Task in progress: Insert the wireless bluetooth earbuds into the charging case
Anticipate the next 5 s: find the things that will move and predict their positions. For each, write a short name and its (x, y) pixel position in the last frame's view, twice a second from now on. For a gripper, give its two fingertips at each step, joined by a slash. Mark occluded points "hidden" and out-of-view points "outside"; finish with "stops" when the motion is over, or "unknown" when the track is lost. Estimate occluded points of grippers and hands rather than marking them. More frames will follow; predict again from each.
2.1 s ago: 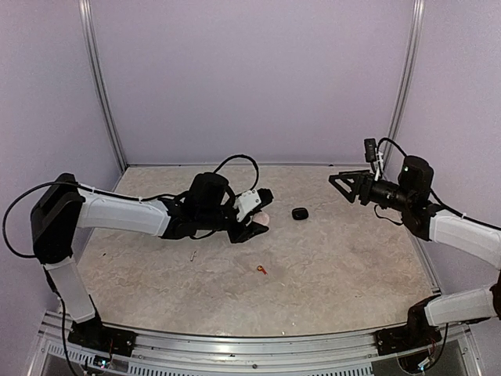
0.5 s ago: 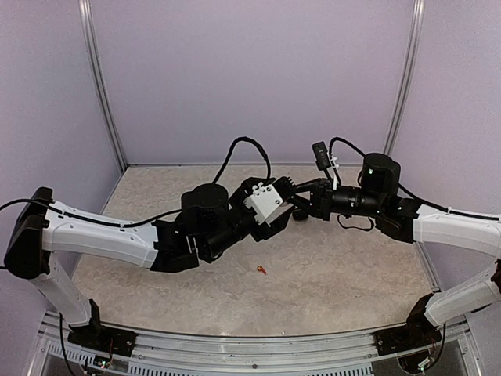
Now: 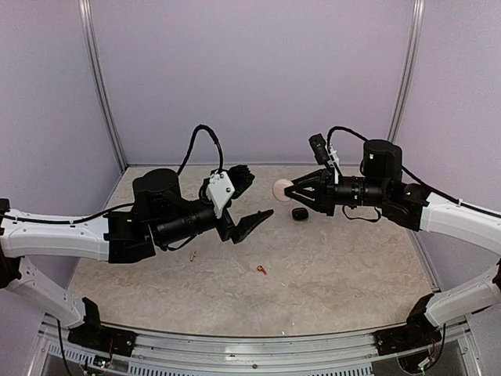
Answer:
pink charging case: (283, 190) (283, 206) (274, 221) (271, 220) (269, 213) (270, 190) (275, 188) (276, 190) (276, 186) (277, 188) (274, 193)
robot's left gripper: (252, 178)/(271, 211) (251, 194)/(253, 213) (267, 217)/(268, 232) (267, 222)/(268, 229) (261, 208)/(261, 215) (260, 184)/(261, 191) (265, 184)/(267, 191) (266, 185)/(268, 192) (266, 182)/(267, 190) (267, 183)/(268, 190) (265, 179)/(271, 199)
robot's right gripper: (286, 191)/(288, 187) (287, 207)/(287, 202) (277, 225)/(277, 219) (277, 229)/(276, 223) (290, 219)/(290, 193) (282, 215)/(280, 196) (278, 208)/(275, 191) (274, 207)/(271, 195) (274, 208)/(271, 195) (274, 203)/(272, 196) (272, 208)/(272, 201)

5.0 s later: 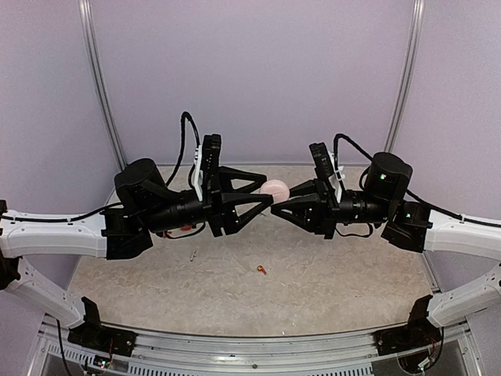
pink charging case: (274, 193) (275, 199) (276, 201) (275, 202) (274, 201) (275, 204) (282, 205) (299, 208) (302, 218) stops
robot's left gripper: (265, 179)/(271, 199) (260, 166)/(268, 180) (259, 169)/(267, 189) (267, 182)/(272, 204) (268, 180)/(275, 199) (261, 170)/(269, 187) (225, 141)/(238, 155) (245, 164)/(257, 177) (257, 186)/(268, 197) (260, 189)/(271, 198) (262, 194)/(272, 201)
robot's right gripper: (272, 209)/(272, 202) (272, 216)/(272, 209) (274, 218)/(274, 211) (274, 216)/(274, 209) (273, 218)/(273, 210) (271, 223)/(271, 215) (281, 226)/(281, 218) (297, 229)/(297, 219) (301, 235)/(301, 225) (304, 237)/(304, 226) (305, 235)/(305, 224)

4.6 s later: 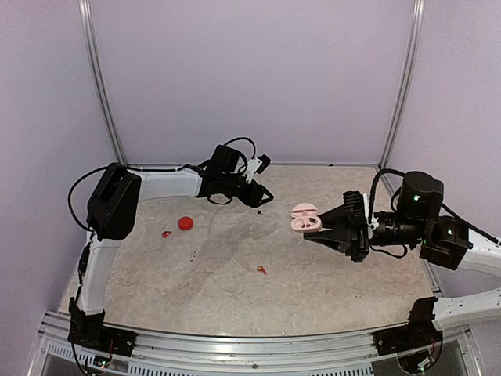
pink charging case: (305, 219) (305, 217) (305, 216) (306, 216) (308, 217) (306, 217) (306, 216) (305, 214) (306, 209) (306, 204) (303, 192)
pale pink earbud with dark tip: (261, 213) (261, 213) (263, 214) hidden hidden (214, 271) hidden hidden hidden (234, 213) (240, 171)
robot's left gripper: (261, 191)/(272, 199) (263, 193)/(273, 199) (263, 206)/(269, 210) (252, 222)/(254, 224) (227, 256)/(229, 258) (219, 245)/(226, 251) (216, 263)/(223, 271) (217, 269)/(221, 274) (219, 267)/(222, 270) (233, 208)/(235, 210) (238, 166)/(240, 168)
robot's right gripper: (305, 236)/(305, 225) (305, 234)/(305, 224) (305, 233)/(305, 222) (304, 233)/(305, 223) (308, 234)/(308, 223) (306, 235)/(306, 224) (304, 234)/(305, 224) (304, 232)/(305, 222) (305, 231)/(306, 222) (303, 220)/(305, 211) (298, 209)/(302, 200)

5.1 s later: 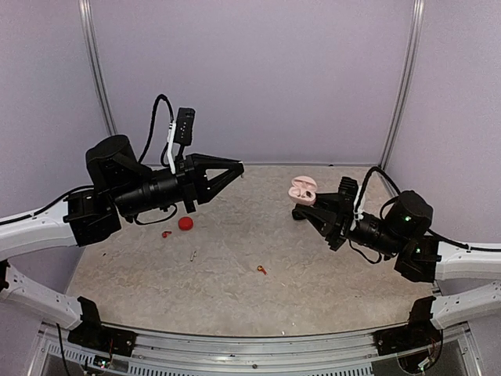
pink charging case: (302, 191) (293, 178) (292, 177) (291, 175) (290, 176) (290, 177) (290, 176) (291, 176) (287, 188) (281, 204) (277, 208)
pale pink earbud with dark tip: (242, 169) (274, 168) (282, 170) (289, 172) (288, 174) (288, 175) (288, 176) (288, 177) (284, 190) (280, 207) (276, 209)
robot's left gripper: (240, 165)/(241, 167) (272, 164)/(274, 166) (282, 161)/(283, 163) (287, 169)/(289, 171) (286, 171)/(288, 172) (284, 170)/(287, 172) (282, 168)/(286, 171) (278, 166)/(284, 171) (237, 144)/(257, 167) (247, 169)/(259, 210) (257, 177)/(276, 215)
robot's right gripper: (297, 206)/(301, 197) (286, 192)/(292, 185) (281, 193)/(287, 185) (282, 190)/(288, 182) (282, 189)/(288, 182) (281, 191)/(287, 183) (282, 191)/(288, 183) (282, 191)/(287, 183) (285, 197)/(289, 189) (279, 224)/(281, 215) (274, 224)/(276, 215)

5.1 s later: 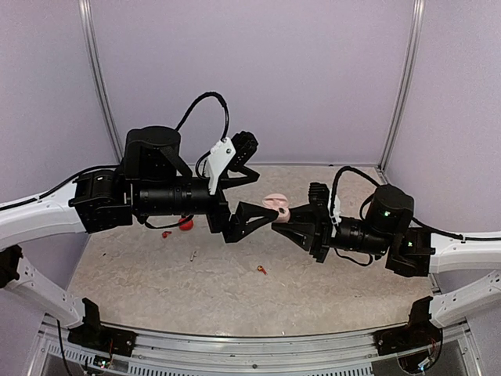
robot's left gripper: (258, 177)/(277, 215) (258, 180)/(278, 215) (261, 181)/(282, 212) (262, 182)/(282, 208) (264, 184)/(285, 205) (264, 184)/(286, 203) (265, 182)/(287, 198) (266, 179)/(289, 194) (270, 173)/(292, 197) (242, 157)/(256, 183) (267, 196)/(272, 208)

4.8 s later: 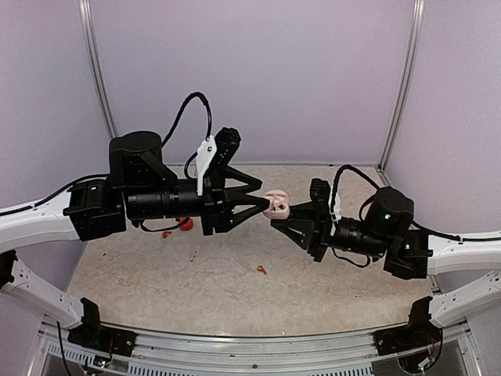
pink charging case: (276, 204) (274, 209) (273, 213) (273, 218) (273, 221) (273, 220) (276, 210) (283, 206) (286, 208) stops
pale pink earbud with dark tip: (275, 206) (275, 210) (276, 214) hidden hidden (277, 221) (280, 211) (288, 208) (290, 210) stops
robot's left gripper: (260, 184)/(268, 203) (271, 203)/(274, 211) (274, 208)/(275, 213) (276, 212)/(278, 217) (276, 222)/(277, 227) (269, 203)/(272, 222) (207, 157)/(218, 167) (173, 230)/(184, 231) (181, 251)/(190, 253) (191, 243)/(199, 245) (192, 252)/(197, 254)
robot's right gripper: (272, 222)/(275, 213) (270, 227)/(272, 218) (269, 230)/(271, 222) (269, 233)/(271, 224) (269, 241)/(271, 232) (269, 234)/(271, 225) (274, 224)/(277, 216) (281, 225)/(283, 216) (284, 224)/(286, 216) stops

